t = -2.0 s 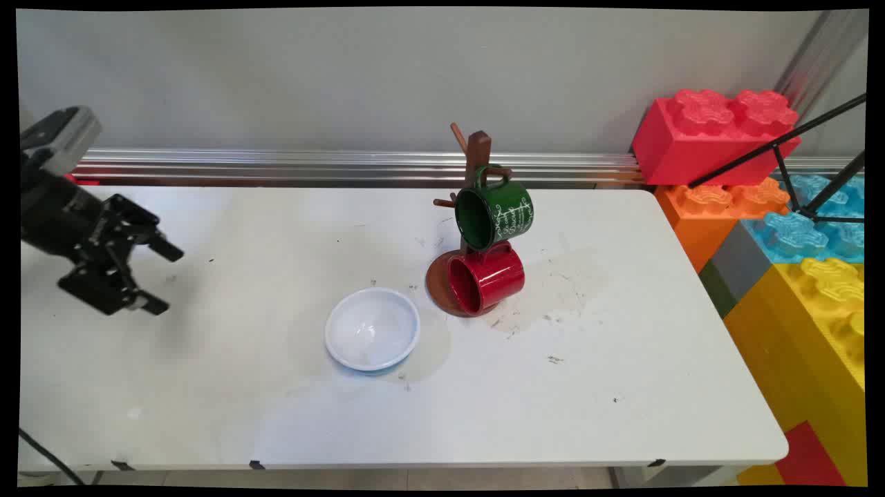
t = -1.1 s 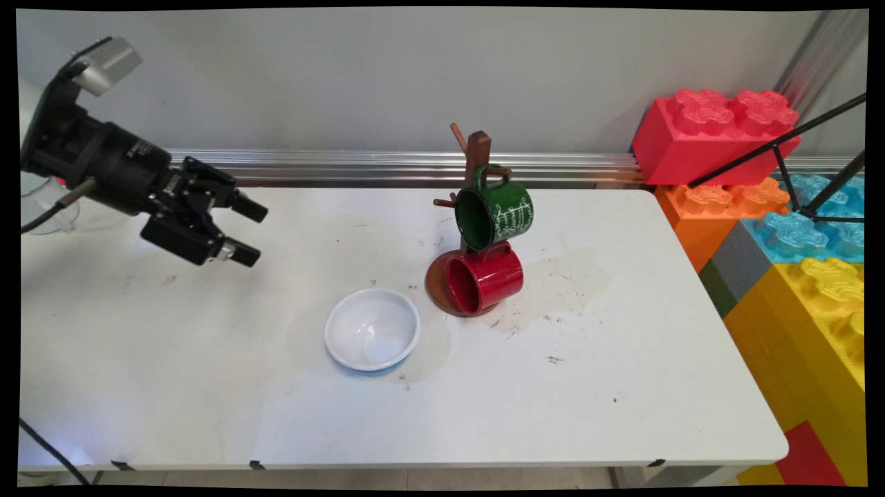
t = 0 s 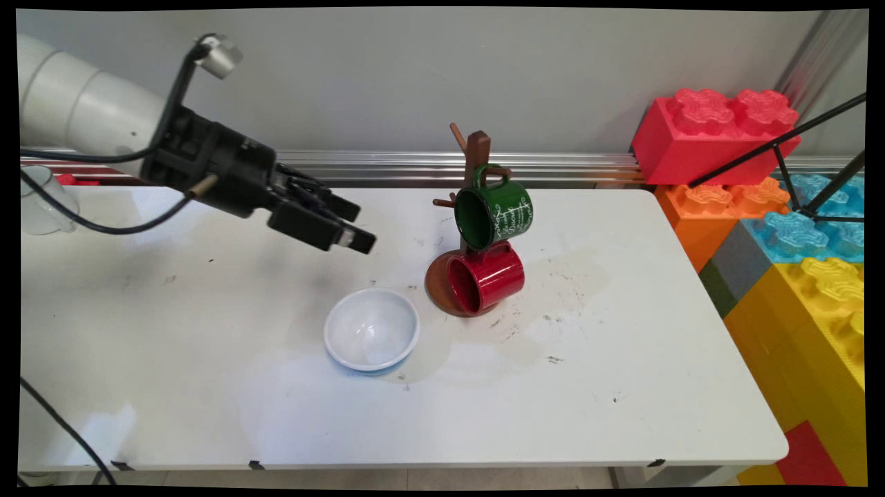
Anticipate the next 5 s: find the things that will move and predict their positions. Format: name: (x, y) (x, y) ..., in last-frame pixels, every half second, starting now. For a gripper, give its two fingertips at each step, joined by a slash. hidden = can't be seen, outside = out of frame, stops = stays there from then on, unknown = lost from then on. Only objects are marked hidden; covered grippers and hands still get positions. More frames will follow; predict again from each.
green mug with white lettering: (494, 213) (494, 213) (494, 213) (494, 213) (494, 213) (494, 213) (494, 213) (496, 211) (502, 206) (511, 213) (521, 229)
black two-finger gripper: (372, 244)/(357, 213) (418, 243)/(392, 215) (460, 244)/(429, 215) (486, 247)/(455, 218) (507, 243)/(473, 215) (521, 238)/(486, 212) (526, 233)/(493, 210) (521, 228)/(497, 212) (512, 224)/(502, 215) (514, 227)/(508, 222) (522, 236)/(517, 230)

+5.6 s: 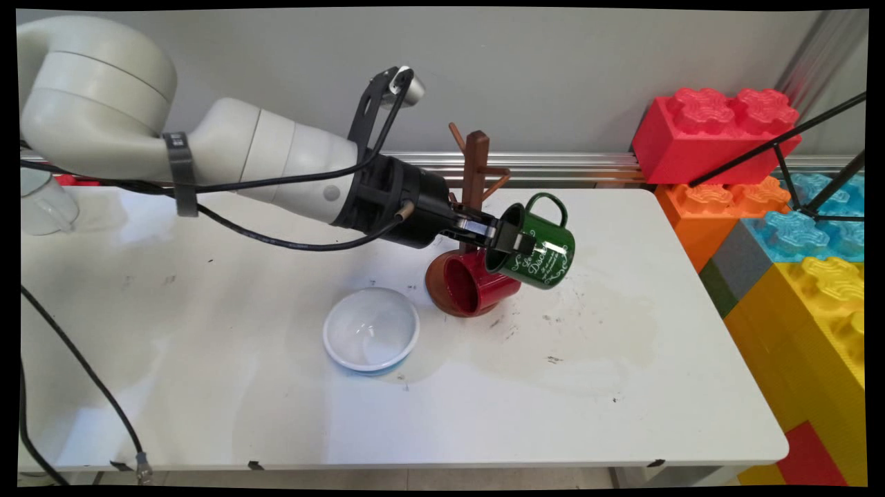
green mug with white lettering: (532, 247) (517, 257) (478, 265) (422, 249) (371, 224) (328, 203) (310, 204) (305, 214) (314, 227) (325, 237) (332, 246)
black two-finger gripper: (532, 246)/(527, 240) (517, 259)/(513, 253) (477, 266)/(474, 261) (415, 250)/(415, 245) (360, 226)/(360, 220) (314, 207)/(316, 201) (295, 210)/(298, 204) (288, 222)/(292, 216) (297, 235)/(301, 230) (308, 245)/(312, 240) (314, 252)/(318, 247)

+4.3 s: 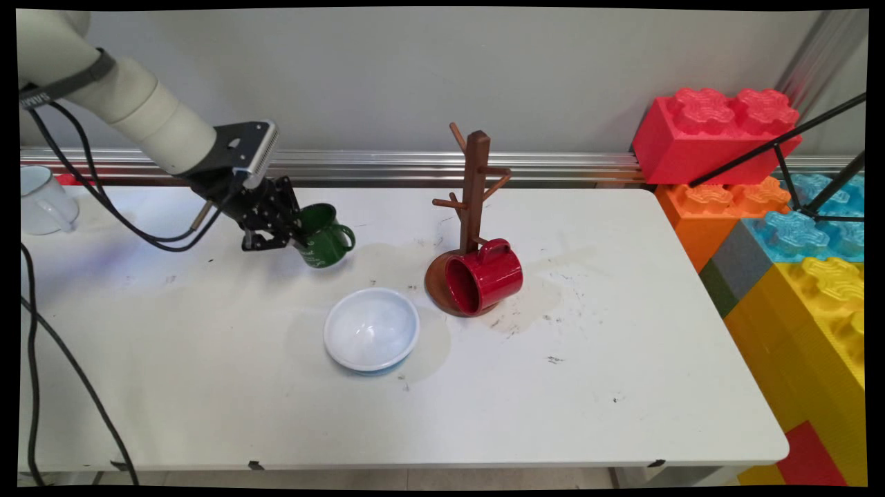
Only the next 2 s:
green mug with white lettering: (322, 235) (329, 243) (336, 251) (337, 258) (337, 263)
black two-finger gripper: (306, 243)/(310, 237) (312, 250)/(316, 245) (319, 257)/(323, 252) (321, 263)/(325, 258) (321, 269)/(325, 263)

